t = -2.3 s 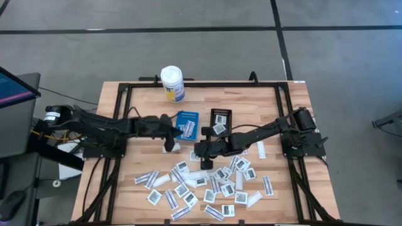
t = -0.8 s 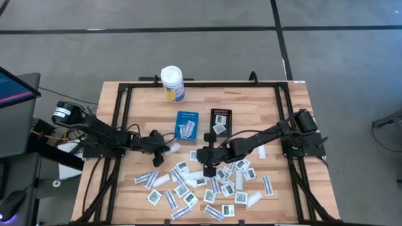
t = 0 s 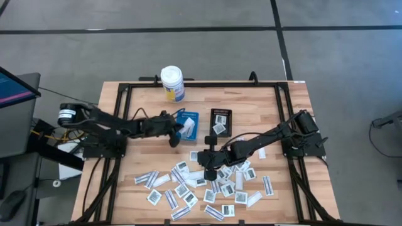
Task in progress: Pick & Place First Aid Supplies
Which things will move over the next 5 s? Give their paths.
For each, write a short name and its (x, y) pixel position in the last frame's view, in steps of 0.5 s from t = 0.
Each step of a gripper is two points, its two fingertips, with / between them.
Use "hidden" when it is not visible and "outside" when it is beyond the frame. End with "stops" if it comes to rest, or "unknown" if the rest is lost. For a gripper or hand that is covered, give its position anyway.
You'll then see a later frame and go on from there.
blue-striped wrapped bandage: (152, 180) (152, 180) (152, 180) (152, 180) (154, 177) (164, 166) (174, 155) (182, 141) (185, 125) (184, 130) (184, 130)
robot's left gripper: (183, 126)/(184, 127) (187, 138)/(188, 142) (164, 162)/(164, 166) (152, 166)/(153, 170) (155, 169)/(155, 172) (155, 170)/(156, 173) (165, 171)/(165, 171) (179, 130)/(179, 130) (184, 120)/(184, 121) (187, 123)/(188, 126) (185, 156)/(184, 158)
robot's right gripper: (199, 157)/(199, 157) (199, 156)/(199, 156) (193, 151)/(193, 151) (192, 151)/(192, 151) (193, 152)/(193, 152) (193, 153)/(193, 153) (193, 153)/(193, 153) (193, 154)/(193, 154) stops

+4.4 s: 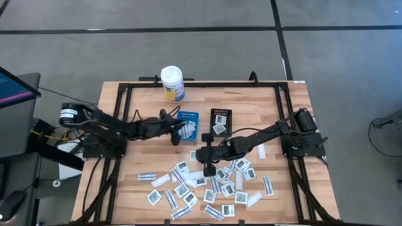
robot's left gripper: (185, 121)/(186, 124) (186, 149)/(186, 152) (173, 170)/(173, 172) (169, 168)/(170, 172) (171, 167)/(172, 172) (170, 174)/(170, 175) (171, 172)/(171, 172) (176, 162)/(176, 162) (176, 164)/(176, 165) (176, 160)/(177, 165) (176, 165)/(176, 167)
robot's right gripper: (196, 154)/(196, 154) (196, 155)/(196, 155) (192, 167)/(192, 163) (189, 175)/(188, 171) stops

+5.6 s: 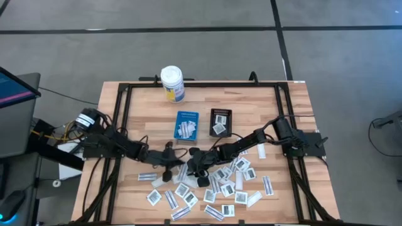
blue-striped wrapped bandage: (182, 173) (185, 153) (187, 127) (188, 130) stops
blue-striped wrapped bandage: (242, 146) (242, 146) (242, 146) (242, 146) (242, 146) hidden hidden hidden hidden hidden (205, 144)
robot's left gripper: (185, 164)/(185, 164) (190, 148)/(190, 148) (184, 121)/(184, 121) (185, 123)/(186, 125) (186, 126)/(187, 130) (184, 148)/(183, 153) (184, 144)/(184, 149) stops
robot's right gripper: (188, 176)/(187, 172) (189, 177)/(188, 173) (189, 177)/(188, 173) (189, 177)/(188, 173) (195, 169)/(195, 165) (230, 147)/(232, 143) (239, 142)/(241, 140) (239, 139)/(242, 137) (240, 138)/(241, 138) (228, 145)/(228, 145) (202, 138)/(202, 138)

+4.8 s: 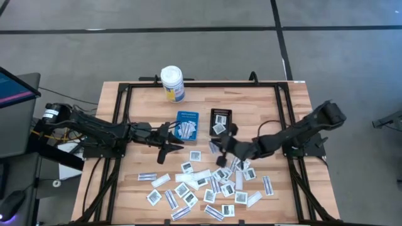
blue-striped wrapped bandage: (214, 146) (193, 141) (192, 141) (193, 143) (194, 148) (192, 149) stops
robot's left gripper: (184, 144)/(184, 148) (190, 141)/(191, 144) (191, 141)/(192, 144) (192, 144)/(192, 144) (191, 146)/(191, 146) (191, 153)/(191, 153) stops
robot's right gripper: (210, 141)/(210, 140) (192, 137)/(192, 137) (190, 138)/(190, 137) (189, 139)/(190, 138) (193, 146)/(197, 139) (191, 157)/(193, 148) (197, 162)/(199, 155) (189, 155)/(191, 148) (187, 152)/(188, 150) stops

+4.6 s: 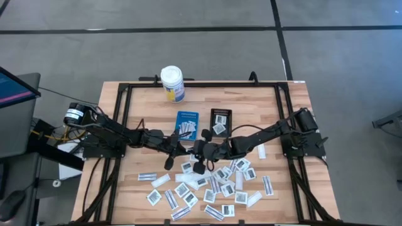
robot's right gripper: (187, 151)/(187, 151) (188, 151)/(188, 151) (188, 151)/(188, 151) (193, 149)/(193, 149) (199, 151)/(199, 148) (197, 152)/(198, 150) (194, 150)/(195, 148) (187, 150)/(187, 148) (187, 150)/(187, 149) stops

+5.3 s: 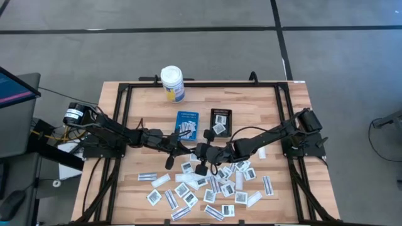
blue-striped wrapped bandage: (193, 151) (192, 151) (190, 137) (188, 128) stops
robot's left gripper: (191, 154)/(191, 154) (190, 154)/(190, 154) (189, 142)/(189, 142) (186, 129)/(187, 129) (188, 131)/(189, 133) (189, 148)/(189, 151) (189, 156)/(189, 156) (189, 158)/(189, 158) stops
robot's right gripper: (189, 151)/(189, 151) (189, 153)/(190, 151) (191, 156)/(192, 153) (192, 158)/(192, 155) (195, 156)/(195, 153) (193, 147)/(193, 144) (189, 149)/(189, 146) (203, 170)/(201, 164) (221, 185)/(219, 177) (220, 181)/(218, 176) (217, 172)/(216, 171)

